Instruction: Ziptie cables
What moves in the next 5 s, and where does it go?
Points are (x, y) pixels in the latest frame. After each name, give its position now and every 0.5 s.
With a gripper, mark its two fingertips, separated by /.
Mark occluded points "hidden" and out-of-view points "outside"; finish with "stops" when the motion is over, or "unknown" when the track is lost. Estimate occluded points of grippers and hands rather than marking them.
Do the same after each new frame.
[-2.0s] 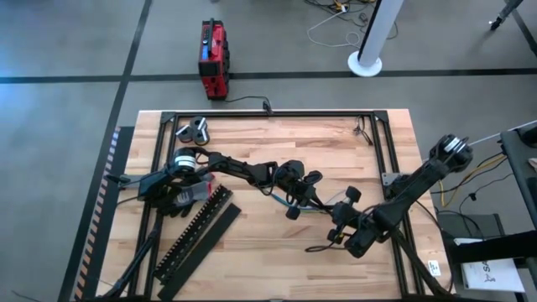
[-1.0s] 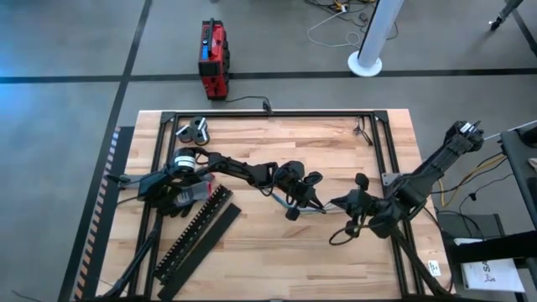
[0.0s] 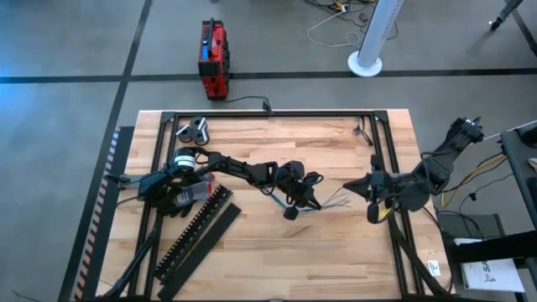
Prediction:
black zip tie: (341, 190) (342, 209) (343, 224) (342, 226) (341, 227) (341, 227) (342, 225) (345, 220) (346, 214) (345, 215) (343, 229)
right gripper: (342, 186)/(342, 185) (337, 193)/(339, 189) (332, 200)/(334, 194) (324, 207)/(327, 200) (318, 211)/(322, 205) (319, 210)/(321, 206) (320, 210)/(321, 208) (323, 209)/(324, 207) (327, 206)/(328, 203) (329, 206)/(330, 202) (326, 214)/(328, 205)

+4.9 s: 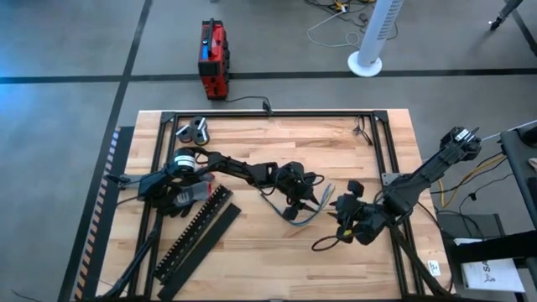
bundle of coloured wires: (300, 211) (299, 215) (292, 217) (288, 218) (287, 218) (287, 218) (287, 221) (318, 213) (328, 216) stops
black zip tie: (341, 226) (347, 241) (352, 220) (355, 214) (356, 215) (356, 216) (354, 220) (369, 223) (376, 220) stops
black slotted cable duct: (193, 234) (193, 234) (193, 234) (193, 234) (193, 234) (196, 234) (206, 220) (248, 186) (278, 181) (284, 182) (284, 182)
left gripper: (317, 212)/(321, 205) (300, 211)/(305, 200) (281, 217)/(287, 207) (253, 228)/(260, 216) (225, 233)/(222, 220) (216, 226)/(208, 217) (223, 212)/(219, 206) (265, 183)/(262, 177) (302, 181)/(301, 175) (308, 185)/(306, 172) (297, 186)/(293, 170)
right gripper: (327, 213)/(330, 204) (320, 220)/(321, 209) (316, 214)/(315, 204) (316, 211)/(314, 205) (317, 211)/(315, 207) (317, 211)/(315, 207) (316, 214)/(315, 210) (337, 213)/(336, 209) (345, 218)/(345, 214) stops

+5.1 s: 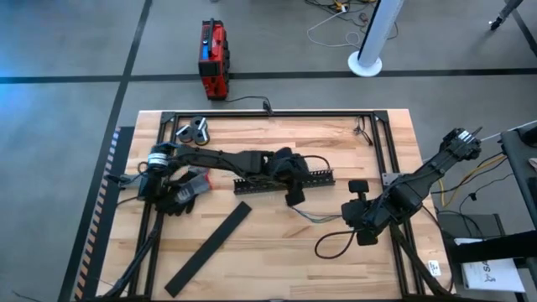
bundle of coloured wires: (329, 216) (322, 221) (304, 198) (275, 172) (273, 174) (268, 172) (283, 182) stops
black zip tie: (378, 220) (369, 223) (337, 214) (307, 186) (293, 186) (285, 186) (335, 200) (344, 199) (338, 199) (334, 203) (329, 207)
left gripper: (294, 186)/(290, 170) (267, 185)/(267, 166) (249, 185)/(249, 167) (215, 185)/(216, 166) (207, 187)/(208, 169) stops
right gripper: (346, 218)/(345, 215) (333, 221)/(332, 218) (308, 201)/(307, 199) (276, 173)/(276, 169) (261, 174)/(261, 170) (254, 171)/(254, 168) (281, 180)/(281, 177) stops

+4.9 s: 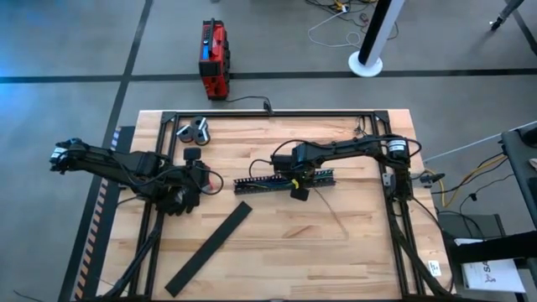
black zip tie: (330, 207) (325, 207) (326, 203) (332, 204) (333, 199) (331, 192) (329, 185) stops
right gripper: (280, 180)/(280, 177) (284, 181)/(284, 178) (290, 185)/(289, 181) (293, 193)/(291, 188) (300, 194)/(298, 190) (310, 191)/(308, 187) (314, 188)/(314, 184) (321, 185)/(320, 181) (330, 182)/(329, 178) stops

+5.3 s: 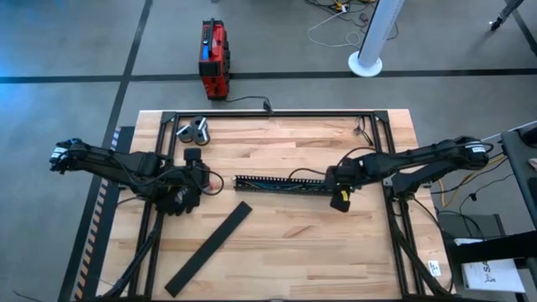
black zip tie: (331, 184) (331, 184) (331, 184) (331, 184) (332, 185) (336, 192) (338, 200) (338, 199) (337, 199) (334, 199) (334, 195)
left gripper: (206, 185)/(207, 167) (206, 185)/(207, 167) (206, 185)/(207, 167) (206, 185)/(207, 167) (228, 180)/(227, 165) (228, 177)/(227, 160) (229, 176)/(227, 160) (230, 176)/(228, 161) (230, 175)/(228, 161) (230, 175)/(228, 160) (241, 175)/(239, 160)

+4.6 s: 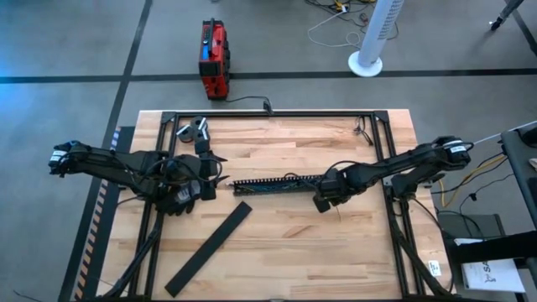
black zip tie: (334, 200) (334, 194) (333, 188) (333, 185) (333, 185) (334, 184) (334, 183) (335, 183) (336, 183) (336, 182) (336, 177)
left gripper: (230, 175)/(228, 160) (244, 175)/(241, 160) (257, 175)/(254, 160) (269, 178)/(266, 164) (274, 181)/(271, 169) (279, 180)/(276, 169) (291, 179)/(287, 168) (301, 178)/(297, 168) (296, 177)/(293, 167) (300, 175)/(298, 168) (300, 174)/(299, 168)
right gripper: (317, 187)/(316, 182) (318, 181)/(316, 176) (318, 175)/(316, 170) (318, 173)/(316, 168) (318, 173)/(316, 168) (319, 172)/(318, 167) (320, 170)/(318, 165) (320, 169)/(318, 164) (320, 169)/(318, 164) (320, 167)/(319, 162) (324, 154)/(323, 147)

